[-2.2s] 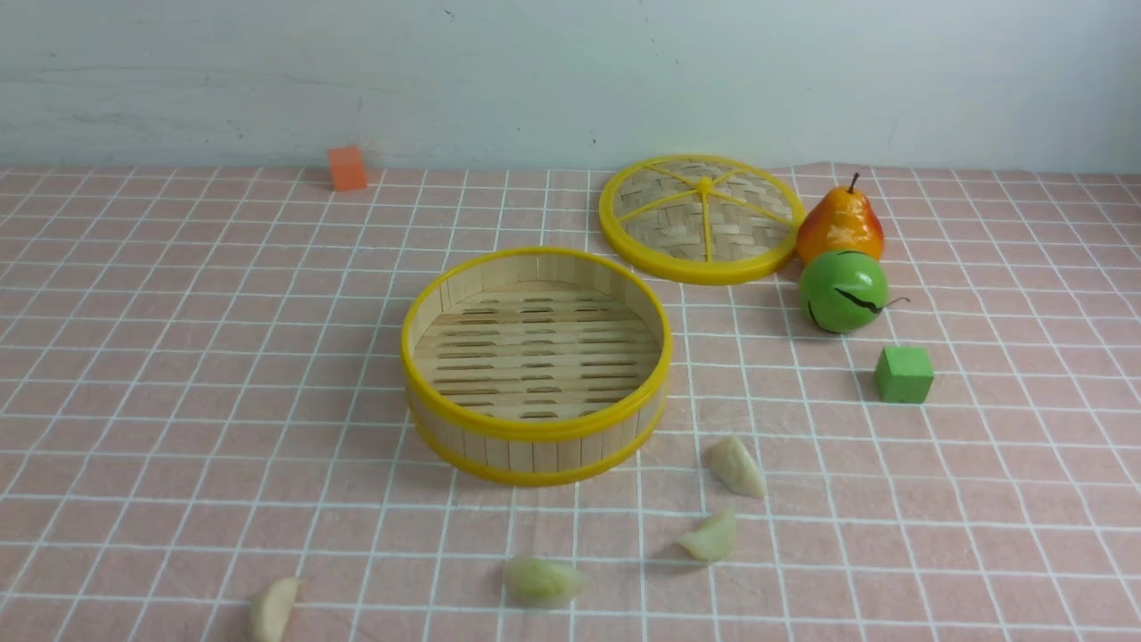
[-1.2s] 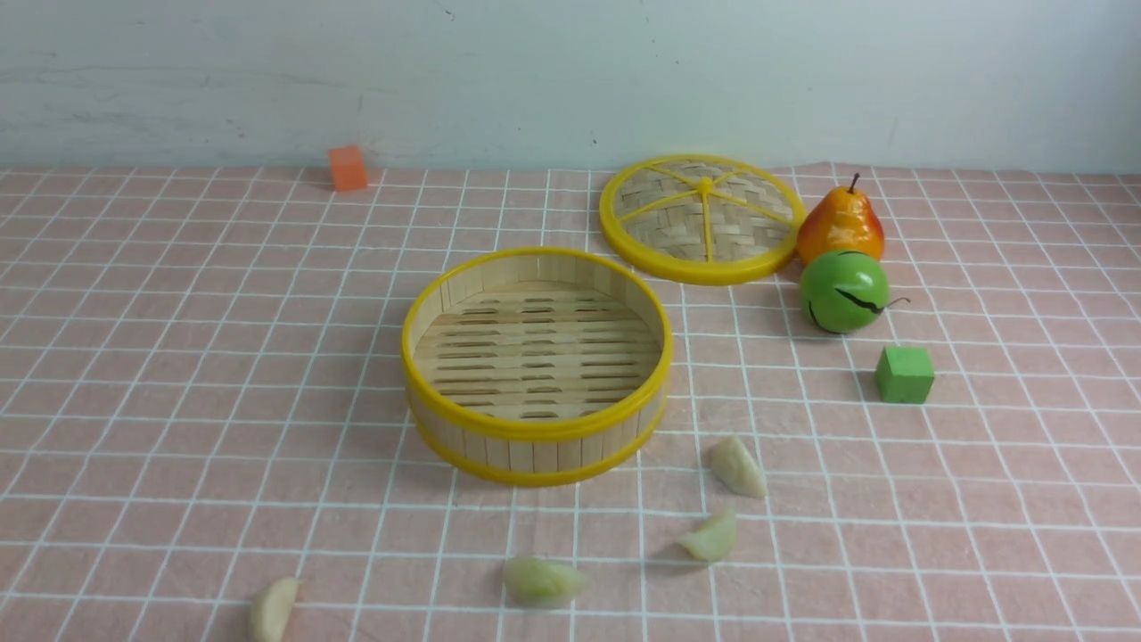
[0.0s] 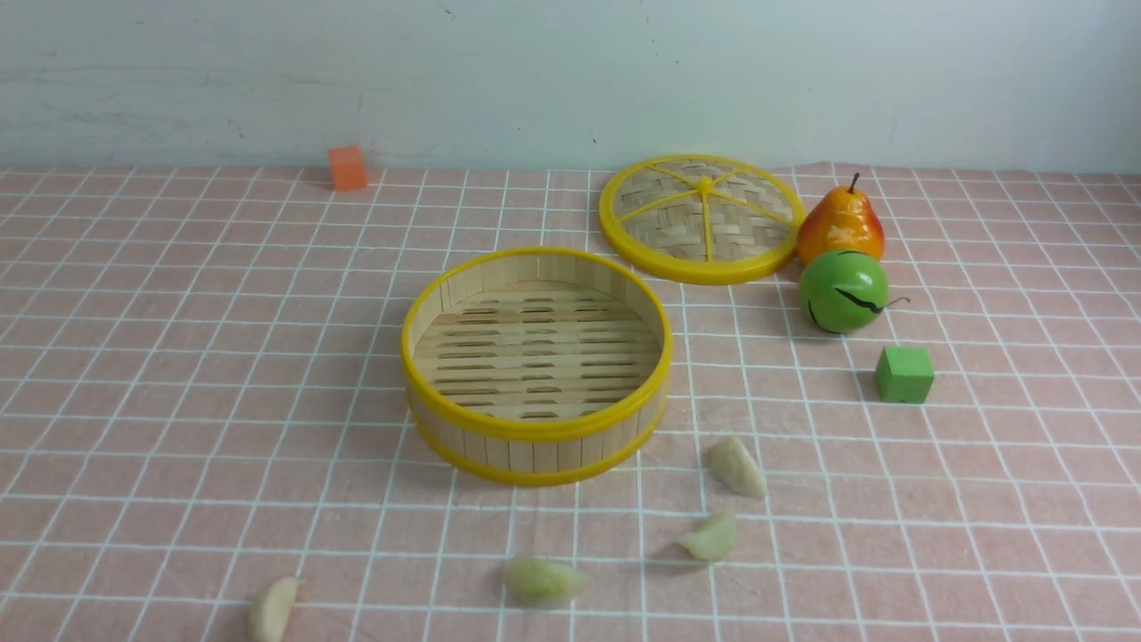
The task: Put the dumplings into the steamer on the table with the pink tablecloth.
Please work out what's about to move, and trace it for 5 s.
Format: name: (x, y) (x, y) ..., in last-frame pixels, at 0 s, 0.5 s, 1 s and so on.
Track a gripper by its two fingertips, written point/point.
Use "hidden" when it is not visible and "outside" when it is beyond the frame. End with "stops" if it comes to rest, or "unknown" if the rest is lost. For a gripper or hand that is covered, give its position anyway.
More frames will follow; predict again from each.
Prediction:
cream dumpling: (273, 610) (273, 610) (273, 610) (273, 610) (273, 610) (270, 613) (265, 618) (413, 407) (532, 330) (549, 324) (549, 325)
robot's left gripper: outside outside/(5, 610) (36, 629)/(19, 594) (4, 579)/(36, 562) (112, 634)/(113, 634) (205, 594)/(297, 595) (255, 617)/(297, 617) (408, 394)/(448, 397) (542, 306)/(575, 305) (522, 313)/(585, 312) (428, 188)/(500, 212)
robot's right gripper: outside outside outside outside (948, 574)/(949, 573) (896, 640)/(898, 638) (871, 631)/(874, 627) (868, 608)/(872, 604) (964, 599)/(969, 592) (956, 562)/(962, 555) (954, 456)/(960, 449)

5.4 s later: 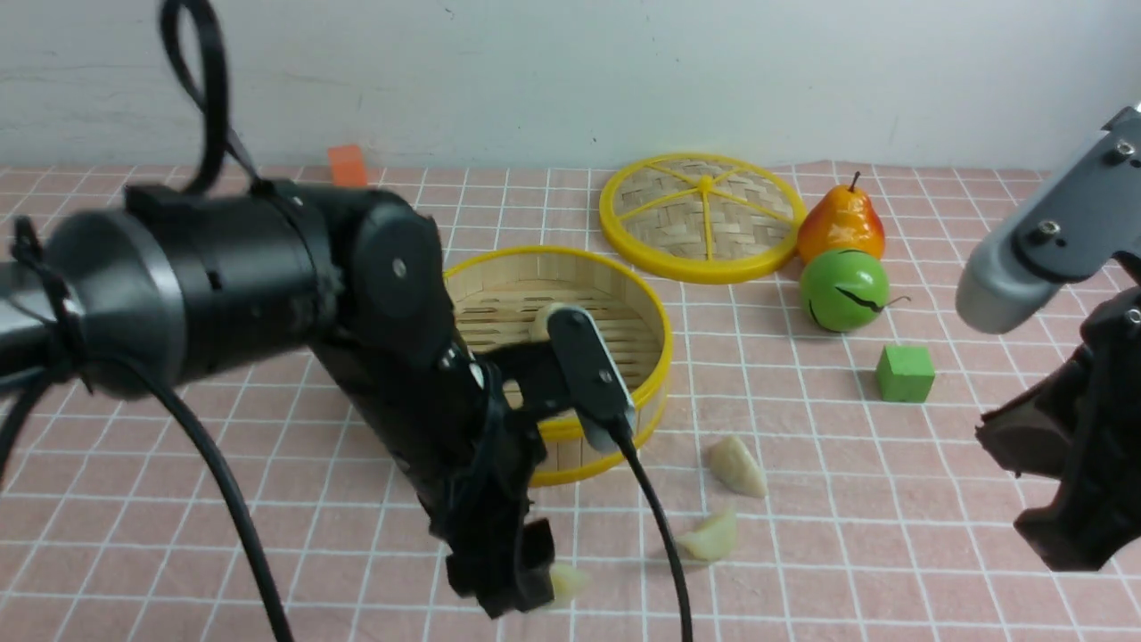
green dumpling: (542, 580) hidden (526, 585) (472, 269) (484, 326) (481, 344) stops
pale green dumpling: (710, 537) (710, 537) (710, 537) (710, 537) (710, 537) (710, 537) (710, 537) hidden hidden hidden (513, 399)
robot's left gripper: (519, 520)/(538, 594) (546, 556)/(562, 627) (543, 564)/(557, 594) (484, 254)/(516, 261) (485, 334)/(514, 338) (456, 264)/(509, 271) (376, 69)/(377, 69) (186, 372)/(186, 372) (131, 558)/(131, 558) (169, 564)/(169, 564) (186, 536)/(186, 536)
robot's right gripper: (988, 444)/(995, 437) (996, 495)/(1002, 487) (997, 497)/(1003, 489) (978, 499)/(984, 492) (959, 511)/(967, 503) (928, 509)/(935, 499) (770, 492)/(781, 469) (684, 584)/(702, 502) (692, 542)/(696, 510) (668, 447)/(681, 422) (489, 374)/(509, 357)

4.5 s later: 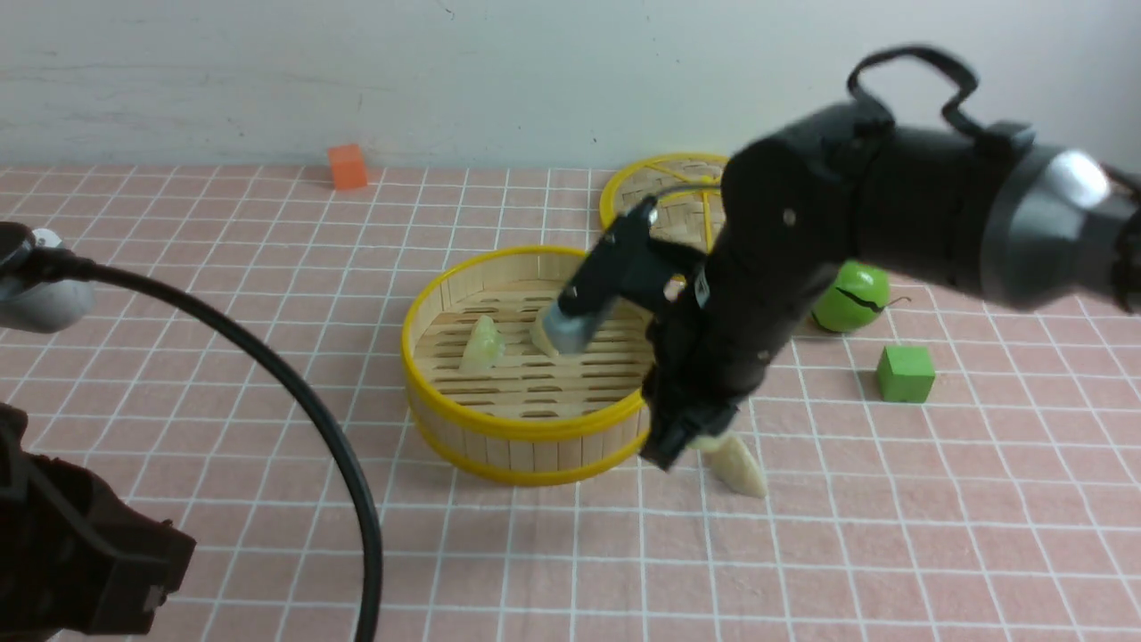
cream dumpling: (735, 465) (735, 465) (735, 465) (735, 465) (741, 465) (752, 465) (623, 350) (584, 374) (579, 386) stops
robot's left gripper: (169, 564)/(169, 564) (186, 536)/(186, 536) (168, 547)/(168, 547) (176, 527)/(178, 528) (177, 528)/(181, 529) (176, 528)/(182, 530) (175, 529)/(181, 531) (163, 553)/(169, 556) outside outside outside
robot's right gripper: (668, 447)/(681, 422) (489, 374)/(509, 357) (484, 402)/(526, 362) (636, 285)/(694, 239) (703, 480)/(762, 450) (734, 477)/(762, 464) (588, 305)/(615, 290) (566, 400)/(593, 385) (561, 255)/(609, 231) (617, 135)/(618, 135) (831, 105)/(833, 104)

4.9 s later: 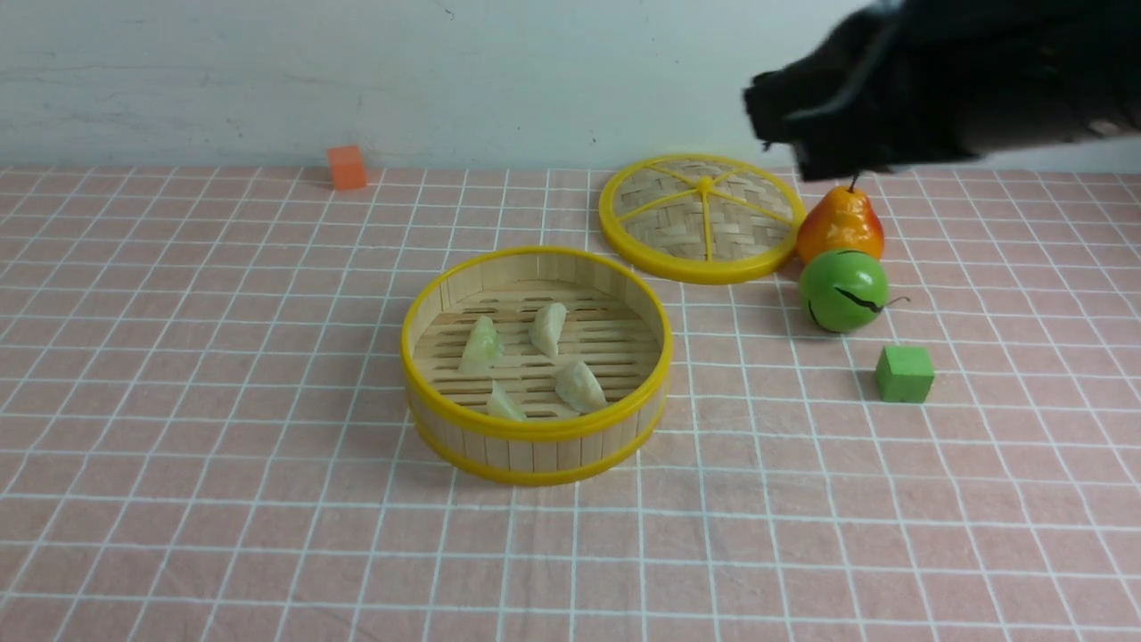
robot's right gripper: (766, 110)/(767, 109) (1025, 310)/(1028, 307) (1040, 405)/(1045, 400) (1060, 420)/(1060, 420) outside outside outside stops

